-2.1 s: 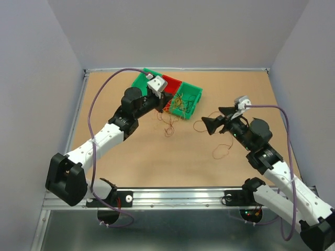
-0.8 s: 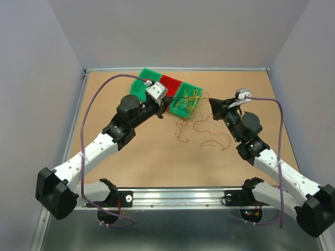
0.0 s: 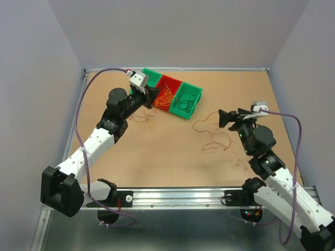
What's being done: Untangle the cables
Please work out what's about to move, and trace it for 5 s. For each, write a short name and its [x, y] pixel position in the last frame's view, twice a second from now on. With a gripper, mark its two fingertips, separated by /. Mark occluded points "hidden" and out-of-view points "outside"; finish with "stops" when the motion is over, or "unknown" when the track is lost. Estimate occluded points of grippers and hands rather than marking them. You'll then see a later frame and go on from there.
black cable: [160, 94] [177, 98] [178, 100] [177, 99] [146, 88] [148, 87] [176, 86] [190, 86] [188, 95] [188, 101] [189, 101]
yellow cable: [165, 97] [184, 112] [177, 107] [178, 109] [210, 112] [214, 116] [204, 124] [200, 127] stops
yellow cable: [164, 99] [189, 120] [177, 112] [179, 116] [201, 127] [203, 127] [201, 130] stops
yellow cable: [165, 99] [193, 124] [179, 118] [182, 123] [195, 133] [196, 133] [197, 135] stops
red-brown cable: [213, 133] [212, 146] [213, 146] [211, 146] [213, 144] stops
red-brown cable: [142, 115] [186, 140] [170, 140] [171, 144] [209, 135] [213, 144] [203, 147] [199, 147] stops
robot's left gripper: [159, 89]/[159, 89] [169, 94]/[169, 94] [171, 97]/[171, 97] [163, 91]/[163, 91] [141, 84]/[141, 84] [139, 83]/[139, 83] [165, 78]/[165, 78] [190, 79]/[190, 79] [185, 95]/[185, 95] [184, 105]/[187, 107] [179, 97]/[186, 102]
robot's right gripper: [220, 109]/[237, 108] [188, 127]/[198, 113] [177, 127]/[183, 111] [173, 111]/[173, 111] [229, 102]/[229, 102] [214, 107]/[230, 106] [210, 110]/[228, 109] [222, 105]/[240, 107] [217, 105]/[236, 107] [219, 105]/[237, 107] [209, 110]/[227, 111]

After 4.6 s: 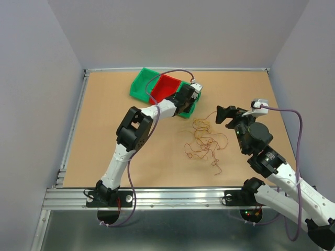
yellow cable: [200, 127] [200, 127] [200, 127] [200, 127] [202, 126] [208, 109] [191, 72] [185, 70] [168, 93] [167, 95] [166, 96]
robot's left gripper: [184, 105]/[187, 107] [177, 93]/[186, 99] [179, 90]/[190, 101] [197, 114]/[202, 128] [199, 124]/[199, 124] [203, 99]/[203, 99] [193, 63]/[193, 63] [182, 38]/[182, 38] [172, 97]/[172, 97] [171, 83]/[171, 83] [170, 100]/[170, 100]
robot's right gripper: [219, 105]/[237, 107] [208, 111]/[227, 112] [214, 110]/[232, 111] [216, 109]/[235, 111] [218, 109]/[236, 110] [232, 107]/[249, 111] [209, 107]/[227, 104] [206, 101]/[224, 100] [225, 102]/[242, 103] [220, 104]/[237, 105] [216, 105]/[234, 106]

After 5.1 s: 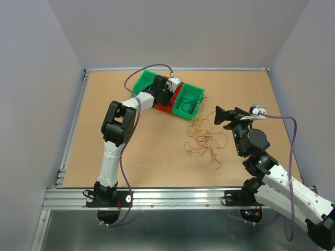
yellow cable: [198, 127] [198, 127] [198, 127] [198, 126] [196, 121] [193, 125] [183, 130] [175, 123] [192, 121] [229, 113] [214, 129]
yellow cable: [200, 132] [200, 132] [200, 131] [199, 129] [196, 127] [193, 137] [184, 145] [171, 130] [185, 128] [218, 122] [214, 138]
red-brown cable: [212, 140] [212, 140] [212, 140] [211, 139] [205, 136] [198, 136] [193, 139] [191, 138] [195, 137] [206, 132] [212, 136]
red-brown cable: [198, 145] [198, 145] [198, 145] [198, 145] [192, 145] [185, 143] [177, 137] [173, 133] [186, 130] [218, 123] [217, 139]
robot's left gripper: [169, 101]/[170, 102] [165, 82]/[173, 90] [188, 118]/[193, 128] [189, 117]/[189, 117] [191, 114]/[191, 114] [196, 108]/[196, 108] [171, 102]/[171, 102] [174, 100]/[174, 100] [174, 100]/[174, 100] [164, 94]/[176, 104] [178, 105]/[186, 120]
robot's right gripper: [216, 106]/[233, 106] [207, 105]/[226, 106] [220, 104]/[239, 107] [221, 104]/[240, 107] [222, 106]/[240, 109] [191, 116]/[207, 108] [206, 105]/[206, 105] [182, 125]/[193, 112] [179, 117]/[179, 117] [236, 100]/[236, 100] [209, 109]/[209, 109]

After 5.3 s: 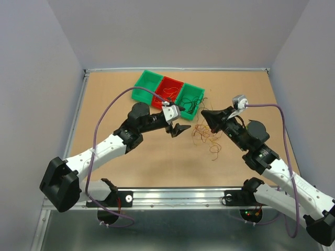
yellow cable: [204, 127] [197, 128] [205, 85] [247, 69] [203, 97] [251, 106] [316, 81] [220, 94] [210, 86] [200, 89] [193, 91]
yellow cable: [204, 133] [199, 141] [202, 111] [227, 100] [179, 128] [154, 94] [140, 123] [175, 149] [165, 154] stops
red-brown cable: [210, 138] [205, 143] [204, 136] [205, 134] [201, 130] [193, 130] stops
red-brown cable: [205, 134] [196, 140] [188, 147] [192, 149] [171, 135] [112, 103] [140, 118] [164, 142] [170, 135] [172, 133] [172, 133]
robot's left gripper: [185, 109]/[191, 126] [194, 117]/[197, 130] [200, 127]/[201, 134] [204, 135]/[205, 142] [193, 125]/[193, 125] [108, 86]/[108, 86] [142, 102]/[142, 102] [169, 118]/[173, 128] [153, 106]/[162, 121] [161, 83]/[174, 99] [178, 105]/[184, 125]
robot's right gripper: [200, 111]/[200, 111] [189, 116]/[189, 116] [185, 35]/[185, 35] outside [226, 40]/[226, 40] outside outside [235, 60]/[235, 60] [210, 64]/[210, 64] [196, 68]/[196, 68] [190, 71]/[190, 71]

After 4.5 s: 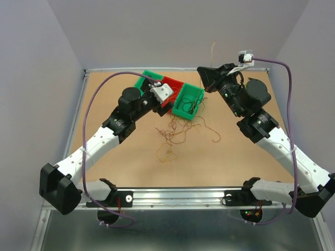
yellow cable: [200, 89] [194, 91] [188, 92] [188, 93] [182, 90] [166, 101] [162, 98] [166, 91] [167, 93] [169, 96] [169, 97]
robot's left gripper: [160, 84]/[173, 100] [178, 105]/[184, 125] [175, 98]/[185, 114] [177, 100]/[186, 115] [176, 101]/[176, 101] [160, 96]/[160, 96] [157, 85]/[157, 85] [162, 75]/[162, 75] [162, 87]/[162, 87] [169, 93]/[174, 96] [164, 82]/[172, 87]
robot's right gripper: [197, 67]/[197, 67] [190, 71]/[190, 71] [182, 75]/[182, 75] [181, 75]/[181, 75] [189, 68]/[189, 68] [177, 116]/[177, 116] [179, 124]/[189, 123] [190, 116]/[202, 117] stops

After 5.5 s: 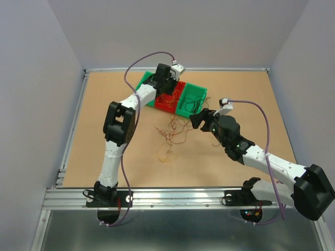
yellow cable: [166, 153] [166, 153] [166, 153] [166, 153] [166, 153] [166, 153] [166, 153] [168, 156] [173, 161] [172, 155] [182, 136]
red-brown cable: [193, 131] [193, 131] [193, 131] [193, 131] [193, 131] [193, 131] [191, 131] [187, 132] [185, 133] [182, 129] [183, 134]
red-brown cable: [172, 133] [172, 133] [172, 133] [170, 133] [170, 133] [170, 133] [171, 132] [176, 131] [178, 129] [171, 94] [152, 72]
robot's left gripper: [174, 91]/[174, 91] [168, 91]/[170, 93] [161, 94]/[169, 101] [160, 88]/[169, 95] [166, 95]/[174, 105] [168, 115]/[174, 128] [168, 131]/[168, 131] [184, 121]/[184, 121] [187, 123]/[187, 123] [156, 47]/[156, 47] [127, 56]/[127, 56]
robot's right gripper: [190, 115]/[202, 116] [190, 115]/[202, 116] [179, 126]/[192, 125] [167, 132]/[167, 132] [178, 116]/[190, 112] [193, 114]/[207, 112] [193, 114]/[207, 113] [177, 132]/[189, 122] [172, 142]/[179, 128] [168, 139]/[168, 139] [191, 122]/[191, 122]

